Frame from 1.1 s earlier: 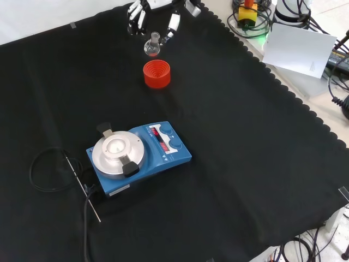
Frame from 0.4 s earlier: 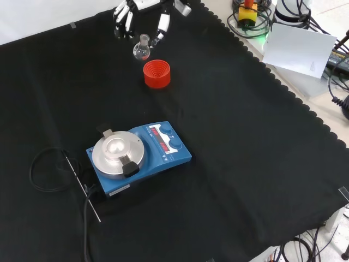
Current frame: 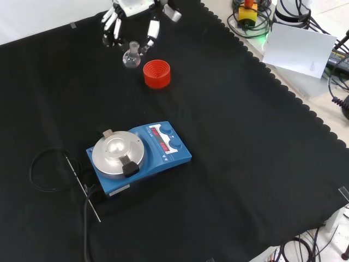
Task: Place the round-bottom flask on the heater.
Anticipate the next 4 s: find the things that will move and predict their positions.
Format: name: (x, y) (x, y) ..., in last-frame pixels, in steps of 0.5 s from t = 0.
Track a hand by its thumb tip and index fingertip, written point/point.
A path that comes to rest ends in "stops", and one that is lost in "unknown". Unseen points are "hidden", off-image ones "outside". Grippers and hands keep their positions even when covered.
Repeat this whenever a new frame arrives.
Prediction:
glass round-bottom flask: (132, 56) (118, 72) (110, 94) (111, 108) (111, 123) (113, 134) (115, 139) (115, 141) (115, 143)
robot hand: (140, 54)/(125, 48) (126, 70)/(110, 64) (119, 92)/(102, 87) (120, 106)/(102, 103) (120, 120)/(102, 118) (122, 130)/(104, 129) (124, 133)/(105, 134) (124, 135)/(105, 136) (122, 134)/(97, 138)

